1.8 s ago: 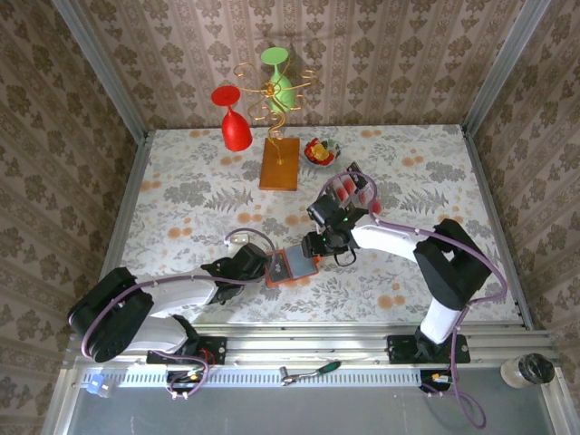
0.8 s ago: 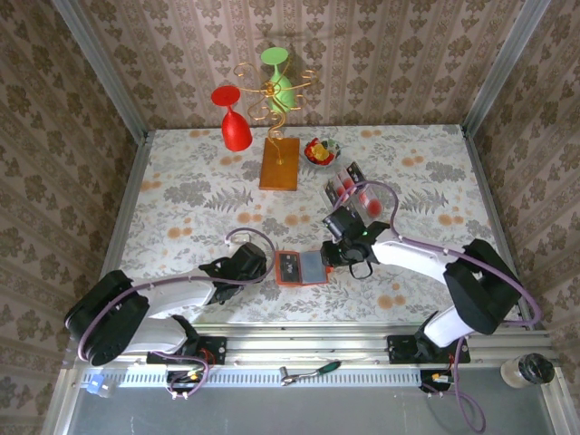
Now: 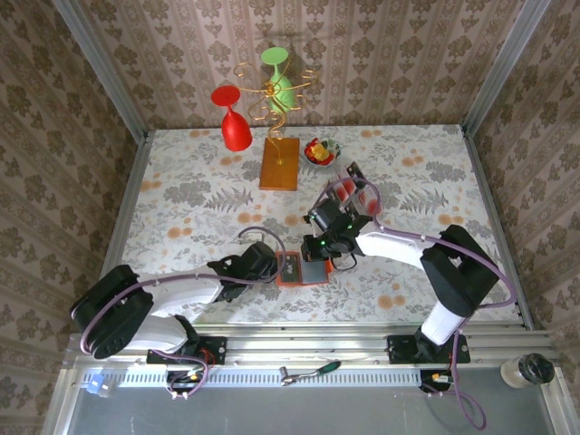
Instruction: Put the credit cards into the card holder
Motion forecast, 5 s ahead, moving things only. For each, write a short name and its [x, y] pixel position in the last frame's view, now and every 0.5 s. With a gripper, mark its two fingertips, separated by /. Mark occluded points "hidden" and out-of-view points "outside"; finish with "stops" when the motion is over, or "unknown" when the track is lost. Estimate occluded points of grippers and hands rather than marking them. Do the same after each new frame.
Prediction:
robot's left gripper: [249, 261]/[270, 262] [248, 263]/[269, 264] [248, 263]/[269, 263] [248, 262]/[269, 263] [245, 261]/[267, 261] [259, 249]/[281, 251] [274, 251]/[296, 254] [278, 258]/[300, 261] [279, 259]/[302, 263] [279, 253]/[303, 257] [277, 261]/[299, 265]
robot's right gripper: [304, 255]/[305, 255] [296, 258]/[297, 258] [295, 262]/[296, 262] [294, 263]/[294, 263] [296, 257]/[296, 257] [308, 252]/[309, 252] [315, 250]/[316, 250] [317, 251]/[318, 251] [316, 257]/[316, 257] stops

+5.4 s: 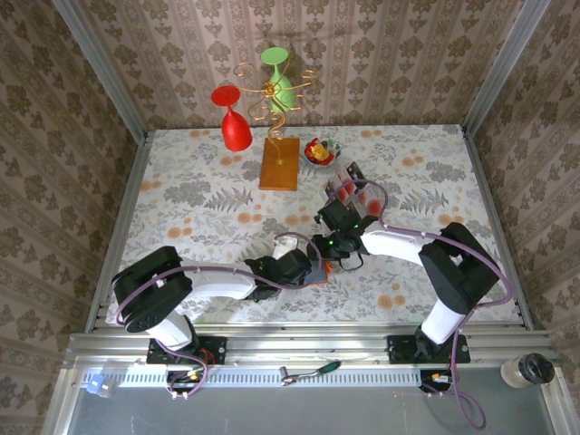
robot's left gripper: [277, 262]/[298, 267] [277, 262]/[298, 266] [277, 262]/[298, 266] [256, 253]/[279, 255] [233, 255]/[256, 254] [241, 261]/[263, 261] [247, 263]/[269, 264] [251, 264]/[274, 266] [254, 269]/[276, 272] stops
robot's right gripper: [311, 254]/[318, 254] [311, 257]/[317, 257] [305, 258]/[312, 259] [288, 251]/[304, 253] [274, 264]/[291, 266] [276, 262]/[291, 265] [288, 259]/[292, 260] [289, 262]/[292, 263] [290, 260]/[293, 261] [292, 257]/[296, 257] [290, 260]/[293, 261]

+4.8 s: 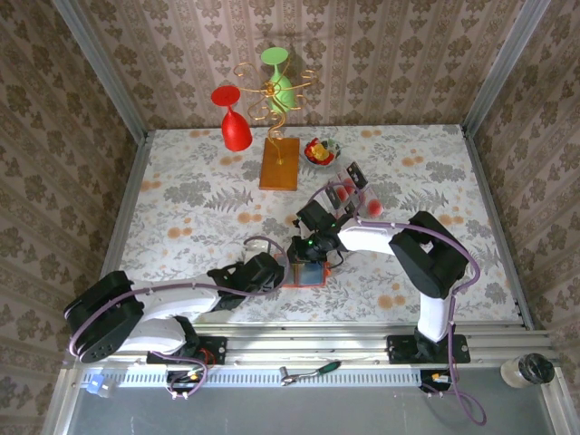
red and white credit card: hidden hidden [344, 226] [344, 226] [344, 226] [344, 226] [343, 224] [329, 218] [305, 245] [296, 263] [295, 266]
robot's right gripper: [290, 260]/[293, 261] [290, 260]/[293, 260] [320, 215]/[332, 216] [341, 215]/[353, 212] [344, 220]/[353, 216] [342, 221]/[348, 219] [343, 220]/[345, 220] [336, 210]/[337, 210] [303, 244]/[304, 244] [295, 258]/[296, 258] [295, 261]/[296, 261]

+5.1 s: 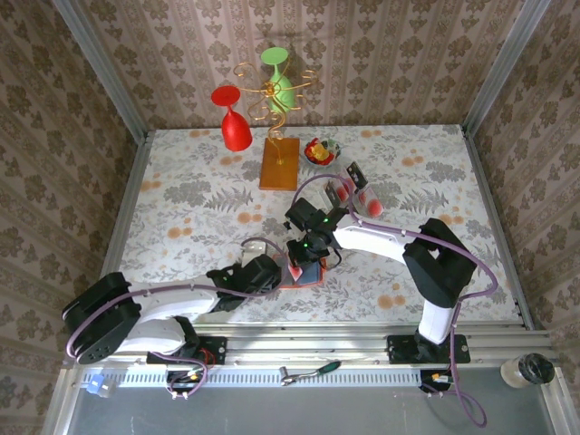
red and white credit card: [295, 266] [295, 266] [300, 256] [299, 254] [299, 256] [299, 259] [298, 261] [299, 266] stops
robot's right gripper: [295, 261]/[296, 261] [295, 261]/[295, 261] [307, 258]/[308, 258] [302, 253]/[303, 253] [304, 257]/[304, 257] [304, 258]/[304, 258] [302, 260]/[302, 260] [304, 265]/[304, 265] [304, 268]/[304, 268] stops

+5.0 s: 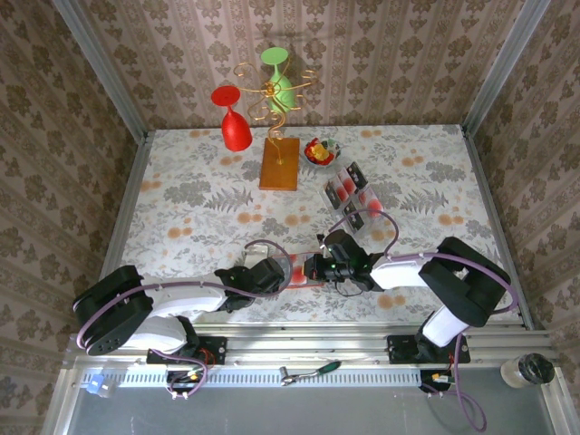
red and white credit card: [299, 269] [297, 269] [294, 269] [291, 270] [288, 271] [287, 271] stops
robot's right gripper: [304, 270]/[304, 270] [300, 269]/[303, 270] [303, 263]/[308, 263] [302, 265]/[304, 265] [293, 266]/[295, 266] [293, 267]/[295, 267] [291, 271]/[292, 271] [285, 273]/[285, 273] [290, 265]/[291, 265] [293, 266]/[294, 265] [287, 269]/[288, 269]

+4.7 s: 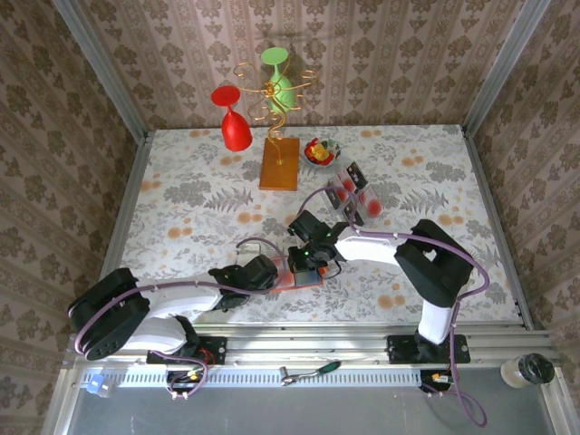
robot's left gripper: [241, 271]/[265, 272] [242, 270]/[265, 272] [241, 271]/[264, 272] [240, 271]/[264, 272] [240, 271]/[263, 272] [233, 269]/[256, 268] [239, 269]/[263, 269] [243, 269]/[267, 270] [246, 261]/[270, 262] [260, 260]/[285, 262] [267, 263]/[291, 267]
robot's right gripper: [292, 267]/[293, 267] [287, 270]/[288, 270] [287, 267]/[288, 267] [294, 272]/[294, 271] [291, 274]/[292, 274] [291, 274]/[291, 274] [290, 273]/[291, 273] [291, 267]/[292, 267] [303, 256]/[304, 256] [311, 253]/[312, 253] [310, 258]/[311, 258]

